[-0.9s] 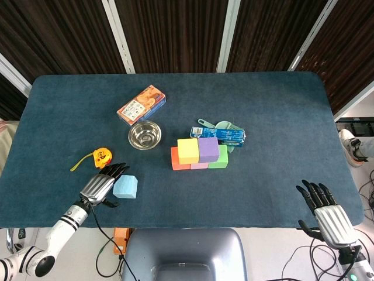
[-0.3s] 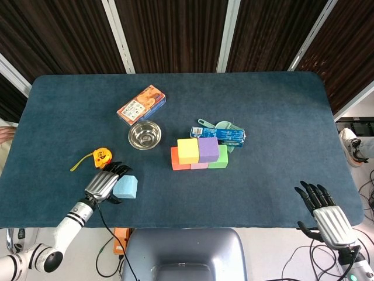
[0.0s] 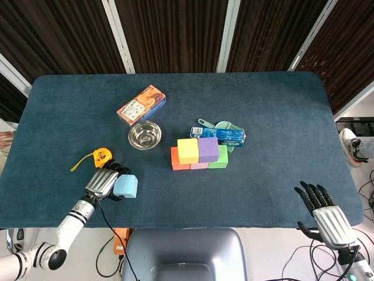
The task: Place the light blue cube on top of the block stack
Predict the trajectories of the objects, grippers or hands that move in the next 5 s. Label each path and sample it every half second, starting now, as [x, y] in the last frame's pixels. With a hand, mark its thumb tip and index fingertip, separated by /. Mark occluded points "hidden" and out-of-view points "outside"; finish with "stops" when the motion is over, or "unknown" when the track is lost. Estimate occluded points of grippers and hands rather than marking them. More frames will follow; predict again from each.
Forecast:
light blue cube: [126, 186] [126, 183] [132, 164] [154, 144] [175, 136] [184, 135] [189, 137] [196, 143] stops
left robot hand: [124, 197]/[131, 172] [125, 194]/[130, 169] [133, 176]/[133, 147] [155, 156]/[154, 125] [177, 148]/[177, 117] [185, 146]/[186, 117] [190, 148]/[191, 119] [197, 154]/[199, 124] [199, 154]/[203, 123] stops
right robot hand: [299, 222]/[294, 187] [298, 222]/[293, 188] [298, 223]/[293, 188] [299, 223]/[294, 188] [302, 222]/[298, 187] [304, 222]/[301, 186] [304, 222]/[300, 187] [306, 221]/[303, 186] stops

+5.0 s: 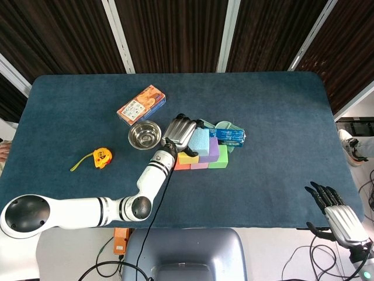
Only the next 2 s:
left robot hand: [198, 153]/[204, 124] [200, 153]/[204, 123] [202, 154]/[204, 123] [174, 162]/[184, 120] [94, 192]/[90, 148]
right robot hand: [307, 222]/[305, 187] [308, 222]/[306, 187] [309, 222]/[306, 186] [310, 222]/[308, 186] [313, 218]/[314, 182]

